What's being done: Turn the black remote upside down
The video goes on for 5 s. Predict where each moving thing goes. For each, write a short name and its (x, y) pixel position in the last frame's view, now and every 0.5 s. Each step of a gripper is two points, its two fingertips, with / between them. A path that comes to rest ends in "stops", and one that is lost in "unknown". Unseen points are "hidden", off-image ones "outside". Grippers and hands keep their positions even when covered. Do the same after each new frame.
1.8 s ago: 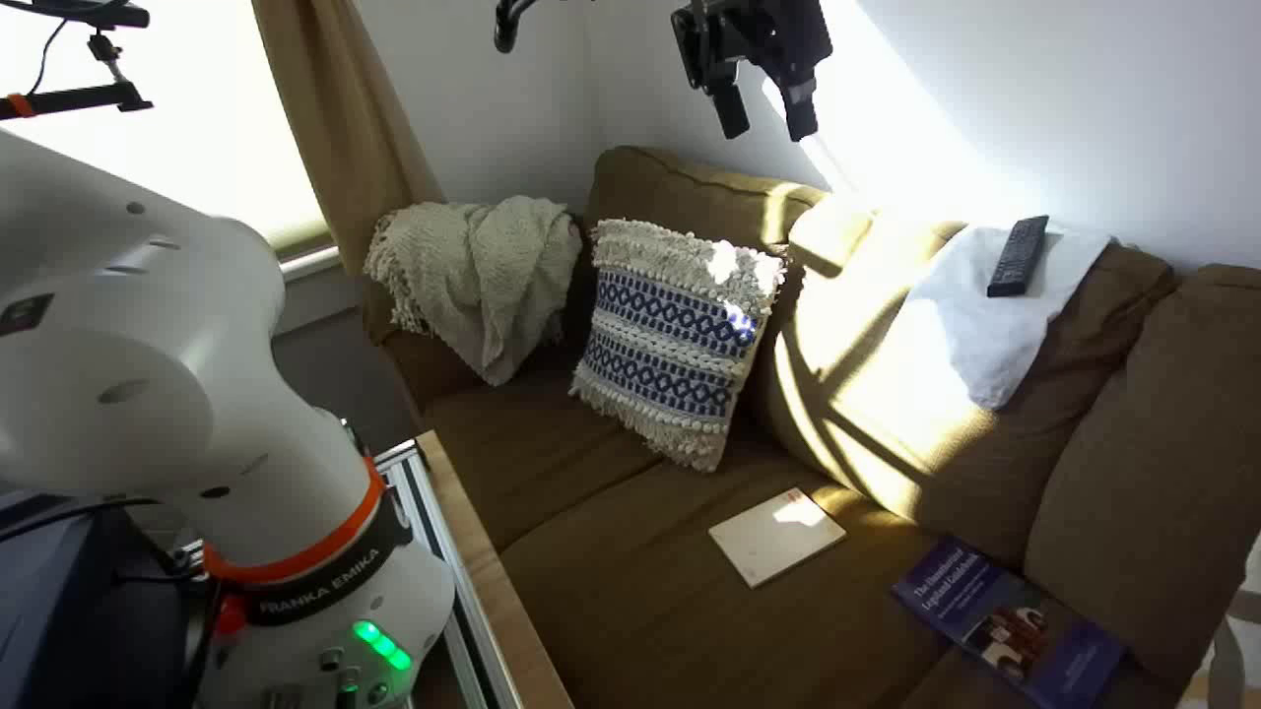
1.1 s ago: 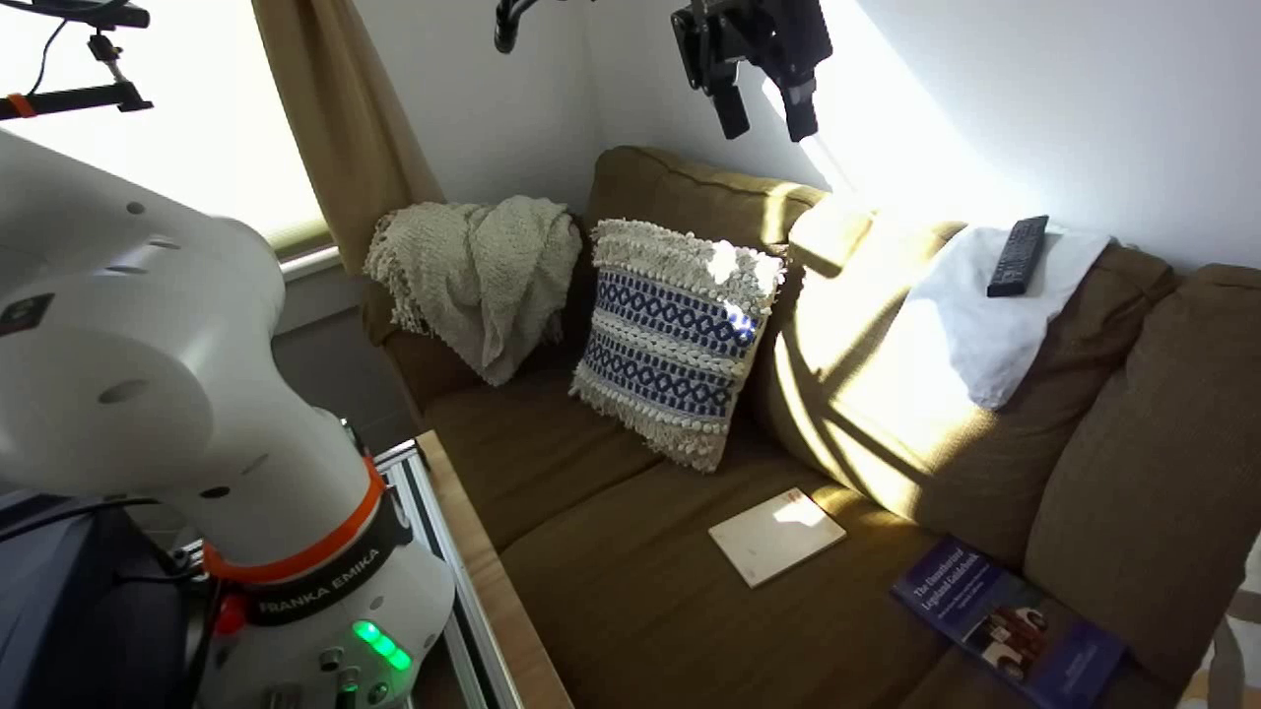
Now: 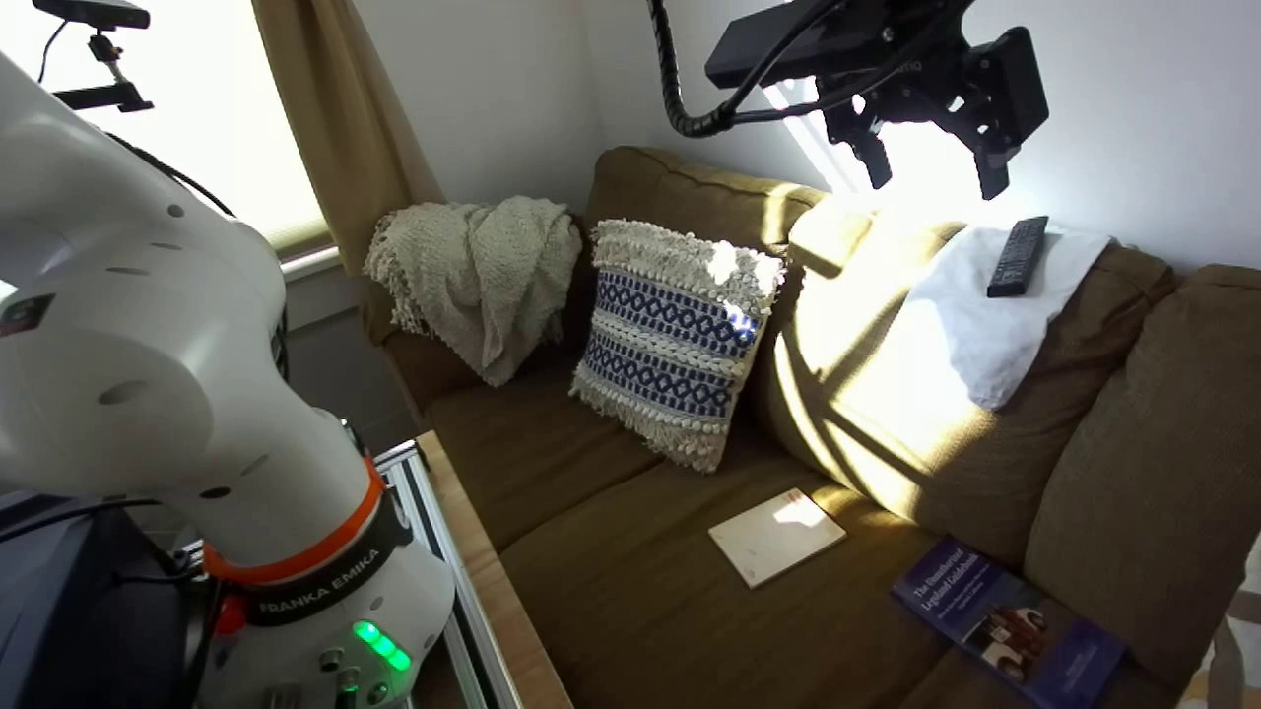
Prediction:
gripper: (994, 193)/(888, 187) (998, 192)/(891, 187) (999, 250)/(900, 236) (1028, 285)/(932, 272) (1039, 286)/(941, 273) (1041, 236)/(949, 231) (1070, 249)/(985, 243) (1074, 255)/(990, 248) (1027, 281)/(954, 263) (1040, 304)/(969, 283) (1051, 304)/(982, 283)

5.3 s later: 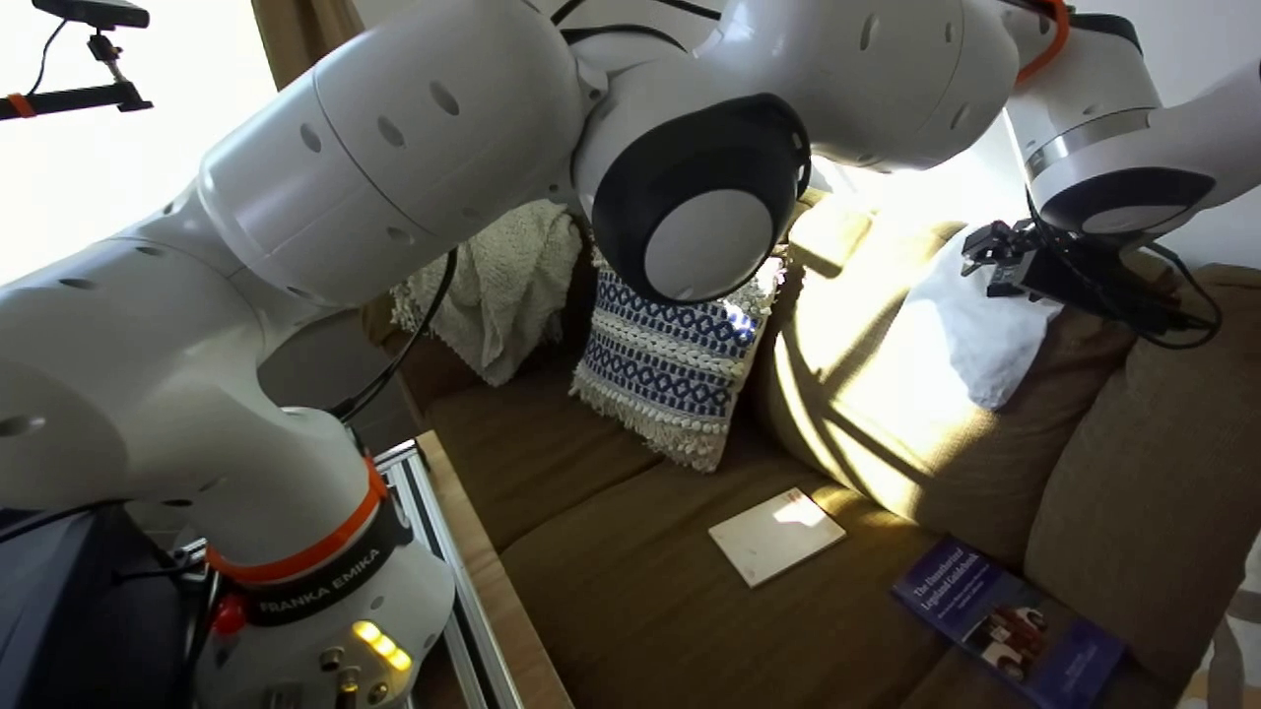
black remote: (1017, 256) (1008, 256) (1009, 256) (1009, 256) (1009, 256) (1011, 254) (1015, 249) (1017, 243) (1013, 244) (1003, 244) (991, 242)
gripper: (1031, 299)/(967, 277) (1012, 305)/(958, 285) (1036, 304)/(974, 280) (1018, 299)/(977, 282) (1010, 294)/(973, 278) (996, 285)/(984, 280) (1019, 274)/(1005, 269) (1024, 266)/(1010, 266) (1022, 267)/(1007, 269) (1017, 269)/(989, 273) (1002, 273)/(980, 276)

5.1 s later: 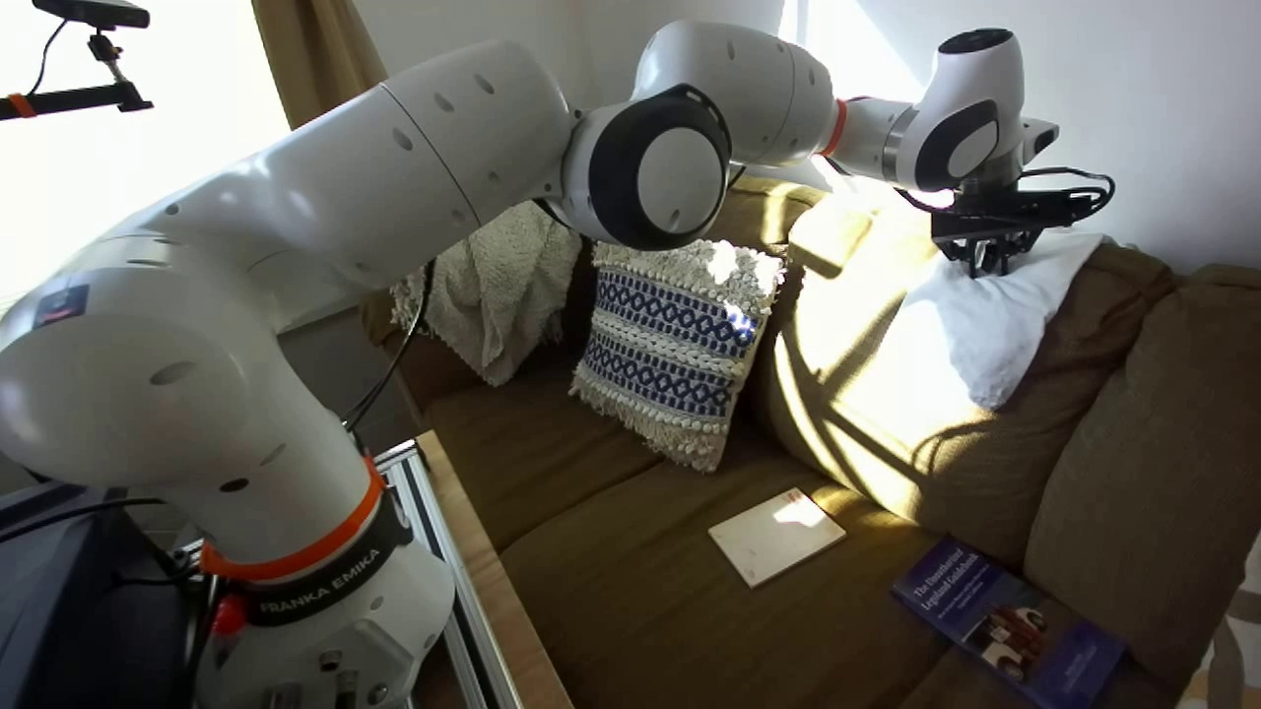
gripper: (1005, 273)/(977, 276) (1024, 267)/(965, 274) (1008, 273)/(986, 276) (1009, 273)/(994, 275) (1013, 272)/(999, 276) (1016, 269)/(1002, 275) (1012, 268)/(998, 274) (1005, 272)/(991, 278) (1009, 275)/(961, 294) (1024, 245)/(955, 269) (1014, 202)/(941, 217)

